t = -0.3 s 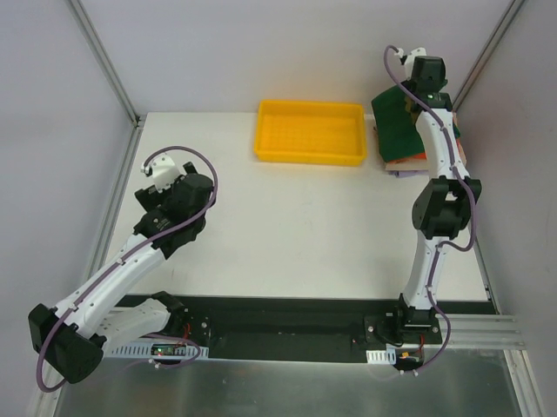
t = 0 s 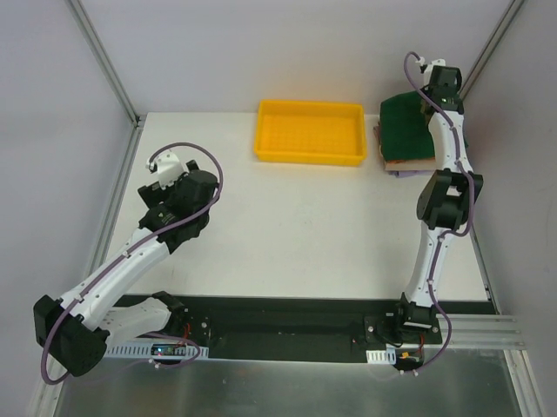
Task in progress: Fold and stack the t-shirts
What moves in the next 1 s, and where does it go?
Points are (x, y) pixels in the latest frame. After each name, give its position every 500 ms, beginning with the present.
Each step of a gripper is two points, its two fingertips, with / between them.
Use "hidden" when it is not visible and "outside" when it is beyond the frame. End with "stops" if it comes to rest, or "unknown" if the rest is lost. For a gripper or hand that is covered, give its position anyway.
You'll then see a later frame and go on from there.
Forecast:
robot's left gripper: (155, 197)/(188, 180) (162, 192)/(194, 177) (171, 191)/(205, 178)
robot's right gripper: (440, 112)/(442, 111) (435, 112)/(466, 108) (401, 147)/(430, 152)

